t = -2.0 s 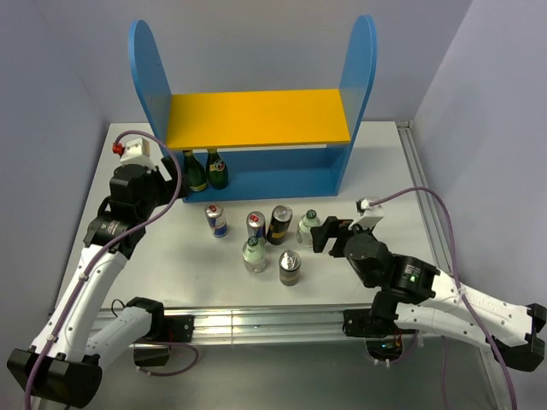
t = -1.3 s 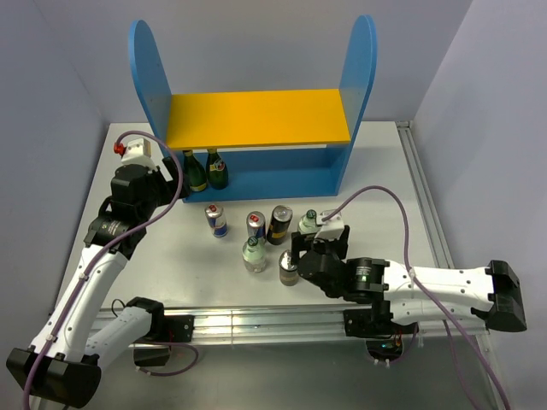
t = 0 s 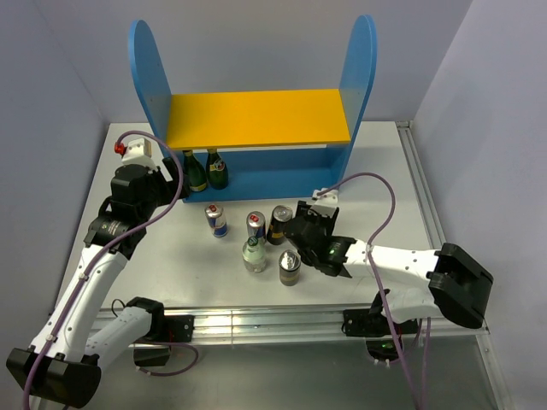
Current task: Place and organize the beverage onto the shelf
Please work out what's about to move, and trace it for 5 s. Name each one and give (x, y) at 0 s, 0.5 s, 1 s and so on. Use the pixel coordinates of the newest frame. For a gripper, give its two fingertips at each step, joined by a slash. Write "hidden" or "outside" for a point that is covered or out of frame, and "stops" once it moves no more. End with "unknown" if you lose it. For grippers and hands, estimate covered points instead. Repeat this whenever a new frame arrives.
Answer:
clear glass bottle with green cap: hidden hidden hidden hidden (316, 137) hidden hidden hidden hidden (325, 103) (325, 103)
robot's left gripper: (161, 185)/(188, 178) (161, 185)/(188, 178) (161, 185)/(187, 178) (161, 185)/(187, 178) (160, 185)/(187, 178) (159, 185)/(186, 178) (159, 185)/(186, 178) (159, 185)/(186, 178) (159, 185)/(186, 178) (169, 190)/(198, 185) (204, 202)/(233, 203)
robot's right gripper: (305, 209)/(323, 213) (308, 205)/(317, 207) (314, 201)/(323, 202) (315, 160)/(325, 162) (329, 99)/(341, 102) (327, 66)/(338, 69) (324, 68)/(334, 70) (322, 62)/(344, 68) (323, 69)/(354, 79) (328, 142)/(359, 153) (339, 180)/(368, 189)

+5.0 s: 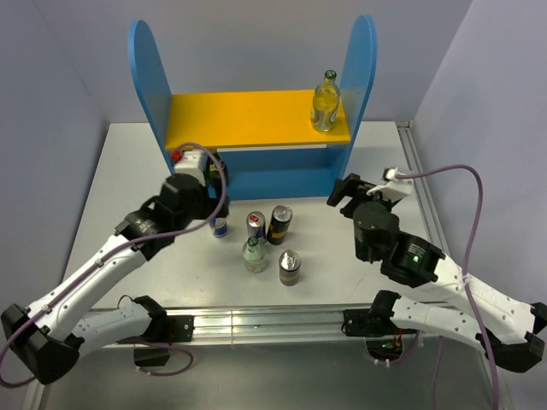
clear glass bottle with green cap: (254, 255) (254, 255) (254, 255) (254, 255) hidden (254, 253) hidden (254, 206) (264, 132) (278, 109) (296, 105)
robot's left gripper: (199, 200)/(229, 200) (222, 237)/(251, 242) (232, 242)/(260, 246) (236, 242)/(263, 246) (242, 234)/(261, 235) (248, 232)/(256, 233) (247, 228)/(256, 229) (245, 172)/(256, 173) (257, 98)/(268, 99) (276, 79)/(286, 81) (294, 75)/(303, 77)
robot's right gripper: (338, 179)/(367, 188) (341, 195)/(369, 204) (339, 201)/(367, 209) (339, 203)/(367, 211) (338, 205)/(366, 213) (339, 206)/(367, 214) (341, 206)/(369, 214) (343, 206)/(370, 214) stops

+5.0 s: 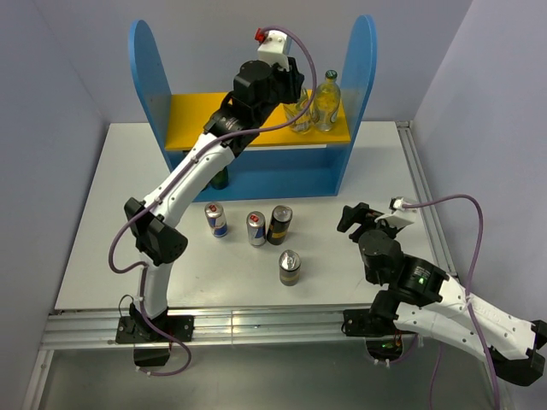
robot's left gripper: (294, 75)/(304, 77) (299, 75)/(325, 82) (285, 91)/(318, 100) (213, 149)/(249, 152) (200, 235)/(230, 231) (204, 236)/(233, 232) (205, 225)/(233, 221) (210, 216)/(226, 213) (209, 199)/(227, 197) (202, 129)/(223, 126) (201, 114)/(221, 114)

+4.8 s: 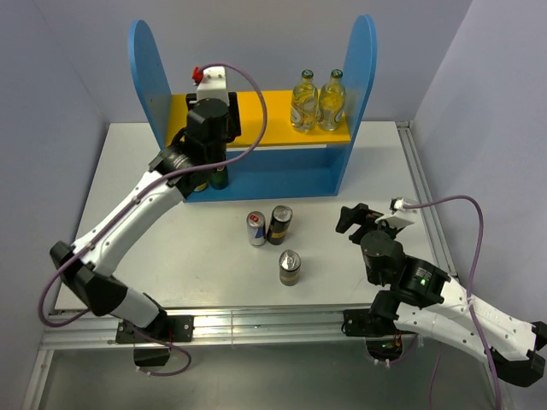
robot's left gripper: (208, 112)/(230, 111) (182, 111)/(202, 109) (177, 112)/(197, 110) (165, 114)/(200, 106) (174, 156)/(210, 149) (217, 225)/(245, 228) (238, 228)/(264, 232) (241, 225)/(266, 228) (244, 220)/(260, 221) (234, 180)/(253, 179) (195, 126)/(215, 122)

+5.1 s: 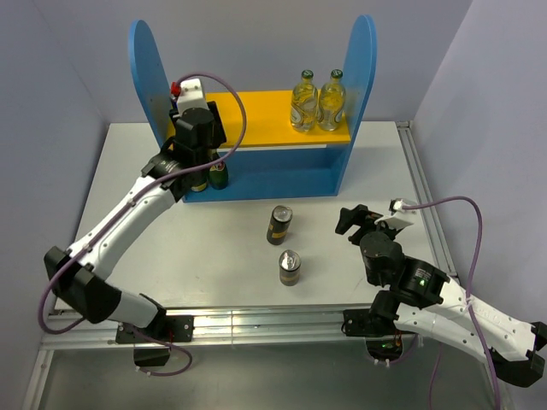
black and yellow can: (279, 225) (279, 225) (279, 225) (279, 225) (279, 225) (279, 225) (278, 224) (279, 216) (279, 197) hidden hidden
robot's left gripper: (196, 125)/(215, 121) (200, 111)/(220, 108) (194, 110)/(225, 105) (204, 134)/(238, 130) (217, 208)/(247, 210) (248, 227)/(272, 234) (259, 228)/(282, 237) (279, 219)/(292, 224) (277, 200)/(293, 205) (276, 174)/(292, 178) (273, 173)/(289, 176)

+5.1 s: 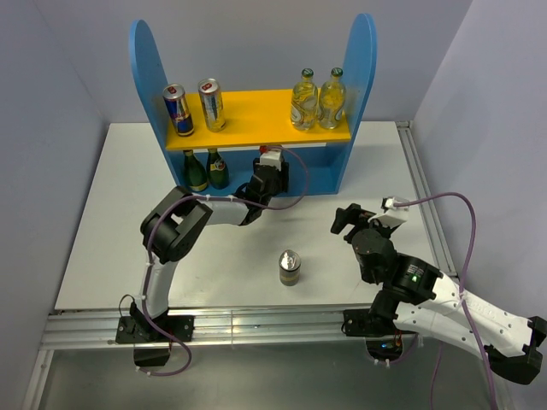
black and yellow can: (290, 267) (290, 267) (290, 267) (290, 267) (290, 267) (290, 267) (290, 267) (290, 267) (290, 267) (296, 254) (315, 206)
robot's left gripper: (271, 172)/(287, 174) (269, 167)/(292, 171) (272, 173)/(297, 177) (261, 185)/(287, 189) (252, 202)/(280, 207) (234, 204)/(263, 206) (228, 210)/(257, 213) (222, 211)/(251, 213) (220, 213)/(249, 214) stops
robot's right gripper: (339, 209)/(366, 217) (337, 209)/(365, 217) (337, 209)/(364, 217) (338, 209)/(365, 217) (336, 214)/(363, 220) (306, 256)/(330, 255) (290, 295)/(321, 286) (282, 285)/(312, 276) (273, 271)/(302, 265) (281, 256)/(300, 253) (299, 201)/(319, 203)

